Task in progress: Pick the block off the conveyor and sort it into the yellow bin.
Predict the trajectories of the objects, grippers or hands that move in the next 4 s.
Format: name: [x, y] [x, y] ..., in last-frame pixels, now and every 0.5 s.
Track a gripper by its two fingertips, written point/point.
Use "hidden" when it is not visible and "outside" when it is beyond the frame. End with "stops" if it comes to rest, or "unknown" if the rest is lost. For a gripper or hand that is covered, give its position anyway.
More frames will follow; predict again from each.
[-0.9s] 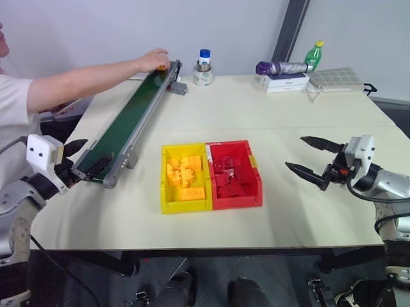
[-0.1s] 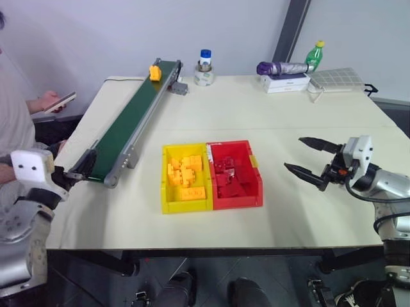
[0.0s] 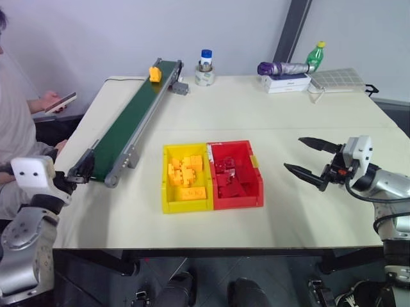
yellow toy block: [155, 75] [151, 82] [146, 89] [140, 98] [134, 108] [135, 115] [149, 118] [162, 121] [183, 134]
left gripper: [58, 149]/[92, 152] [61, 156]/[95, 158] [64, 162]/[99, 164] [67, 159]/[101, 160] [70, 154]/[104, 156] [85, 142]/[116, 145] [116, 133]/[142, 137] [147, 123]/[168, 128] [175, 129]/[194, 134]

